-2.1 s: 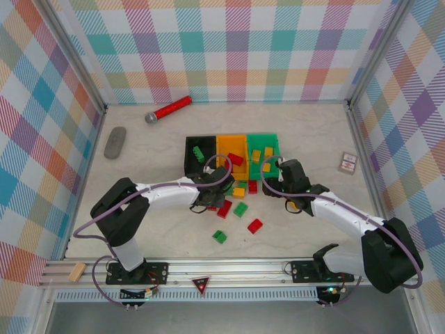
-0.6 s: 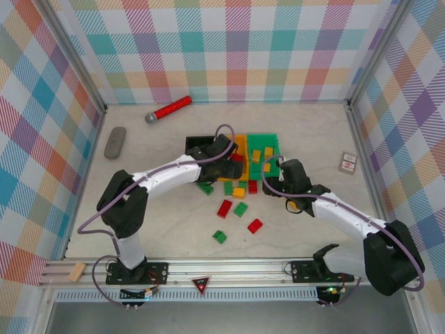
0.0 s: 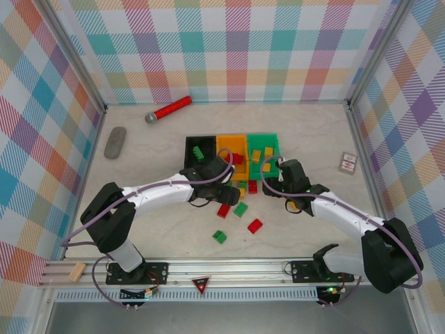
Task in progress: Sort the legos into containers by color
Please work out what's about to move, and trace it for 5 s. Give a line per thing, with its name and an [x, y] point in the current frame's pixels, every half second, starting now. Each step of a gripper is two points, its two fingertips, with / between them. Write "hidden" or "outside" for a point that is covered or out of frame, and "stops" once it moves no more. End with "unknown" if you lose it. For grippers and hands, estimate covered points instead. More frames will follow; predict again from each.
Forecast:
long red lego brick: [225, 209] hidden hidden hidden [236, 165] stops
robot's left gripper: [220, 192]/[235, 198] [216, 207]/[229, 213] [221, 205]/[228, 208] [231, 175]/[238, 177] [230, 156]/[240, 158] [225, 163]/[238, 165] [204, 177]/[217, 178] [190, 182]/[203, 182] [182, 177]/[196, 178] [181, 184]/[194, 185] [182, 184]/[195, 185]
robot's right gripper: [266, 184]/[280, 183] [266, 184]/[280, 183] [267, 184]/[280, 183] [267, 183]/[280, 183] [267, 183]/[281, 182] [267, 183]/[281, 182] [260, 186]/[273, 185] [248, 192]/[260, 191] [236, 175]/[243, 174] [227, 167]/[234, 167] [223, 165]/[231, 165]

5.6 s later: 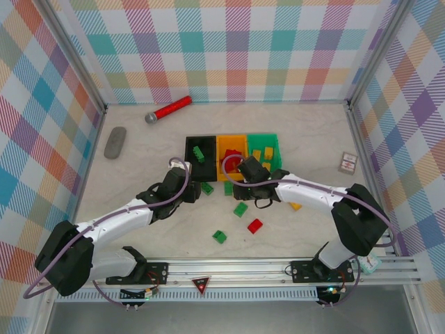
robot's right gripper: [237, 192]/[246, 191] [231, 191]/[244, 189] [232, 193]/[245, 191] [231, 194]/[240, 192] [236, 178]/[246, 177] [258, 156]/[268, 157] [251, 150]/[264, 151] [260, 164]/[273, 165] [269, 183]/[283, 185] [271, 191]/[284, 192] [272, 190]/[280, 191]

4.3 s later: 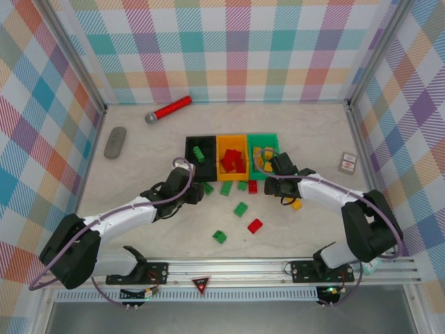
robot's right gripper: [270, 188]/[282, 190] [273, 191]/[282, 192] [272, 188]/[279, 188] [275, 176]/[282, 178] [260, 155]/[268, 155] [255, 152]/[267, 153] [255, 178]/[268, 178] [247, 190]/[259, 189] [236, 203]/[249, 201] [234, 209]/[249, 205] [238, 210]/[245, 208]

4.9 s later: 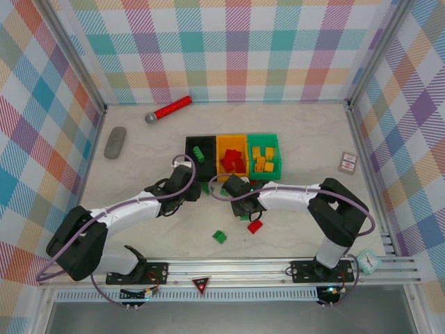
medium green lego brick: [244, 214] [227, 193] [210, 173] [202, 165] [206, 169] [206, 169] [206, 169] [206, 169] hidden hidden hidden
robot's left gripper: [182, 185]/[195, 186] [172, 183]/[184, 181] [167, 187]/[179, 184] [166, 186]/[178, 183] [169, 186]/[181, 183] [172, 187]/[184, 184] [185, 194]/[198, 190] [199, 188]/[213, 186] [200, 190]/[213, 187] [201, 189]/[213, 186] [185, 202]/[198, 199]
robot's right gripper: [238, 209]/[247, 207] [233, 206]/[240, 204] [204, 166]/[211, 163] [194, 148]/[209, 143] [215, 168]/[234, 161] [240, 180]/[259, 174] [252, 181]/[271, 175] stops

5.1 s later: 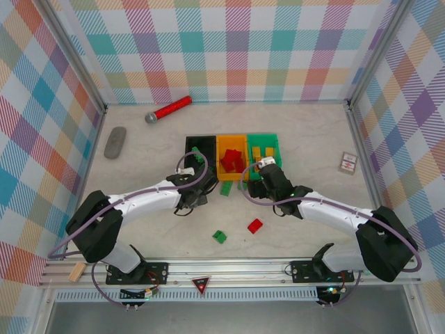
robot's left gripper: [185, 199]/[198, 196] [190, 195]/[203, 194] [191, 198]/[200, 198] [192, 193]/[200, 192] [194, 174]/[202, 173] [197, 153]/[207, 152] [196, 167]/[209, 166] [199, 189]/[212, 188] [211, 216]/[224, 220] [212, 233]/[225, 240] [212, 235]/[223, 241]

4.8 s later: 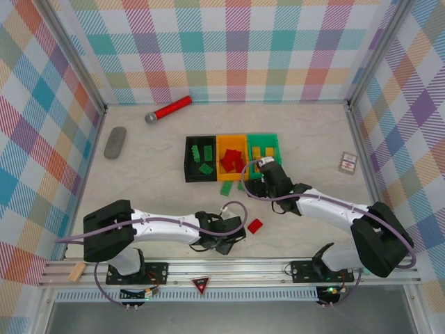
robot's left gripper: [214, 236]/[226, 243] [212, 234]/[221, 239] [220, 229]/[228, 233] [212, 201]/[221, 202] [202, 161]/[212, 160] [200, 145]/[211, 143] [189, 152]/[205, 150] [206, 172]/[222, 172] [219, 183]/[233, 185] [216, 184]/[230, 186] [207, 182]/[222, 182]
robot's right gripper: [249, 184]/[268, 179] [249, 184]/[268, 179] [249, 184]/[268, 179] [249, 184]/[268, 179] [249, 184]/[268, 180] [249, 184]/[268, 180] [248, 184]/[267, 180] [248, 184]/[267, 180] [248, 184]/[267, 180] [250, 184]/[265, 181] [247, 187]/[260, 184]

